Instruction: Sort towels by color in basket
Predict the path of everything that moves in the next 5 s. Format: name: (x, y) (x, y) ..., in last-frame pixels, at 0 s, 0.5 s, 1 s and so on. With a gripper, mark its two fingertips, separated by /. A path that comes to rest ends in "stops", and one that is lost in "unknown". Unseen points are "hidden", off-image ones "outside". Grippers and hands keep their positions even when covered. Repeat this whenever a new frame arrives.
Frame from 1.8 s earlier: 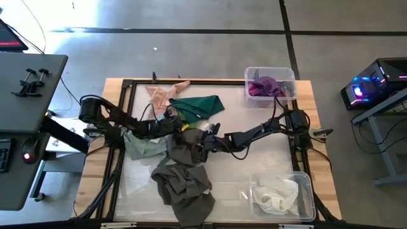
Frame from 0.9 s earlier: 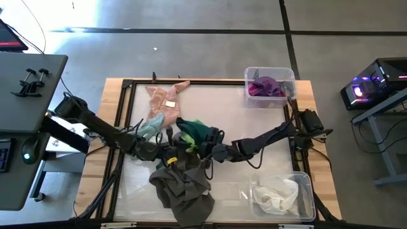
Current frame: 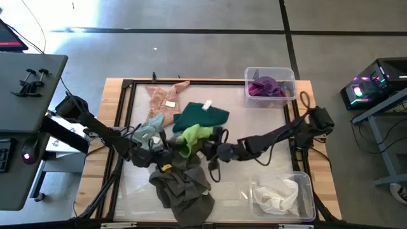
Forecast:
lime green towel: (191, 138) (190, 144) (212, 155) (260, 184) (276, 201) (274, 194) stops
robot's left gripper: (188, 144)/(188, 144) (186, 144)/(186, 144) (171, 130)/(174, 135) (171, 130)/(174, 135) (173, 130)/(176, 135) (178, 129)/(180, 134) stops
robot's right gripper: (198, 147)/(199, 138) (188, 144)/(189, 141) (212, 148)/(212, 148) (267, 183)/(267, 183) (271, 188)/(271, 188) (289, 196)/(290, 195) (284, 188)/(287, 186) (278, 196)/(285, 189) (278, 196)/(278, 196) (273, 198)/(275, 195) (273, 195)/(280, 193)

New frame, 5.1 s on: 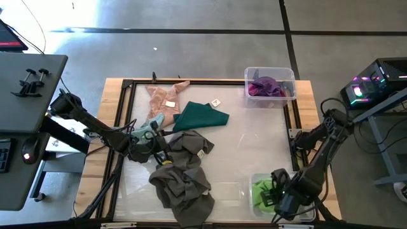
robot's left gripper: (180, 131)/(182, 136) (179, 132)/(181, 136) (179, 132)/(181, 136) (179, 132)/(181, 137) (180, 132)/(182, 137) (183, 125)/(185, 129) (184, 104)/(185, 107) (180, 105)/(181, 108) (188, 112)/(189, 115) (188, 122)/(190, 126) (188, 128)/(190, 131)
robot's right gripper: (276, 198)/(281, 197) (277, 200)/(277, 200) (276, 199)/(280, 198) (264, 182)/(269, 176) (239, 135)/(245, 129) (212, 126)/(216, 118) (208, 120)/(210, 112) (204, 113)/(207, 105) (202, 124)/(203, 116) (203, 126)/(205, 118) (203, 125)/(205, 120)

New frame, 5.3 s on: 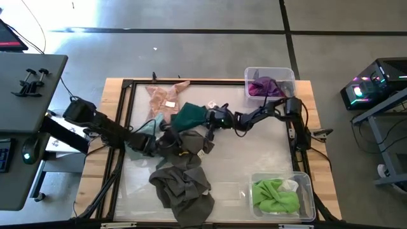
dark green towel: (191, 117) (194, 118) (233, 95) (260, 83) stops
robot's left gripper: (186, 129)/(188, 132) (176, 134)/(178, 137) (170, 132)/(173, 135) (168, 112)/(172, 114) (184, 110)/(187, 113) (186, 95)/(188, 97) (177, 81)/(179, 83) (174, 78)/(177, 80) (174, 75)/(177, 77) (183, 85)/(186, 88) (183, 110)/(184, 114)
robot's right gripper: (200, 123)/(200, 123) (198, 125)/(199, 125) (243, 92)/(243, 92) (275, 70)/(276, 70) (259, 86)/(259, 86) (257, 83)/(262, 79) (257, 88)/(259, 87) (256, 89)/(259, 86) (262, 83)/(264, 82) (266, 87)/(266, 87) (250, 86)/(251, 86)

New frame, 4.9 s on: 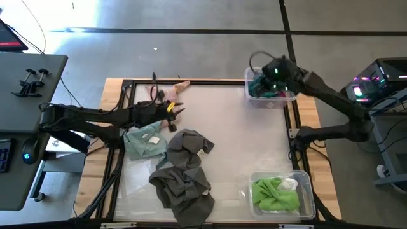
light blue towel: (147, 140) (147, 140) (147, 140) (147, 140) (149, 140) (156, 135) (188, 122) (199, 127) (199, 126) (203, 134) (240, 163)
robot's left gripper: (184, 104)/(185, 107) (173, 124)/(174, 128) (163, 122)/(165, 126) (147, 126)/(152, 133) (149, 137)/(153, 142) (161, 129)/(162, 130) (183, 116)/(183, 116) (199, 123)/(199, 123) (199, 129)/(199, 131) (191, 119)/(190, 124) (187, 120)/(187, 125)
robot's right gripper: (257, 82)/(258, 82) (225, 115)/(225, 115) (213, 131)/(213, 131) (211, 132)/(211, 132) (211, 131)/(211, 131) (209, 137)/(209, 137) (204, 139)/(205, 132) (198, 130)/(200, 120) (199, 125)/(201, 119) (208, 131)/(208, 130) (244, 155)/(245, 155)

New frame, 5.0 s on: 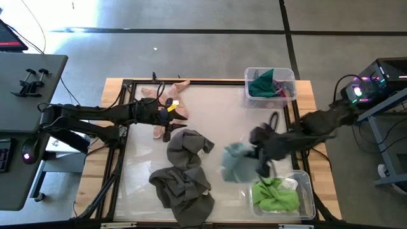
light blue towel: (240, 163) (268, 192) (268, 195) (269, 195) (269, 195) (271, 195) (275, 195) stops
robot's left gripper: (187, 120)/(187, 125) (188, 124)/(187, 129) (188, 123)/(188, 129) (189, 123)/(188, 128) (189, 123)/(188, 128) (189, 123)/(188, 128) (189, 122)/(188, 128) (187, 114)/(188, 119) (178, 109)/(180, 114) (171, 106)/(177, 111) (173, 109)/(176, 113)
robot's right gripper: (244, 155)/(245, 155) (275, 183)/(275, 183) (276, 192)/(277, 191) (277, 191)/(281, 187) (281, 189)/(283, 186) (277, 198)/(277, 198) (283, 190)/(288, 187) (246, 158)/(250, 152) (205, 137)/(207, 132) (208, 126)/(211, 121) (209, 126)/(211, 121)

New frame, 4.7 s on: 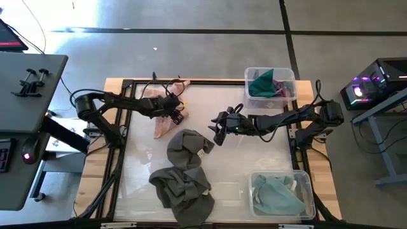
pink towel: (167, 107) (167, 106) (179, 110) (191, 116) (195, 120) (197, 124) (210, 129) (251, 149) (278, 182) (278, 197) (281, 199)
robot's left gripper: (171, 108)/(177, 113) (176, 110)/(177, 111) (185, 112)/(185, 112) (193, 117)/(193, 117) (196, 122)/(196, 122) (186, 104)/(188, 107) (180, 99)/(183, 103) (183, 102)/(185, 106) (186, 104)/(188, 108) (190, 104)/(192, 109) (191, 105)/(193, 109)
robot's right gripper: (208, 126)/(211, 121) (209, 126)/(211, 121) (207, 123)/(210, 116) (197, 121)/(200, 111) (198, 123)/(199, 118) (202, 121)/(202, 121) (219, 121)/(219, 121) (255, 130)/(255, 130) (286, 170)/(286, 170) (293, 194)/(293, 194) (287, 192)/(287, 192)

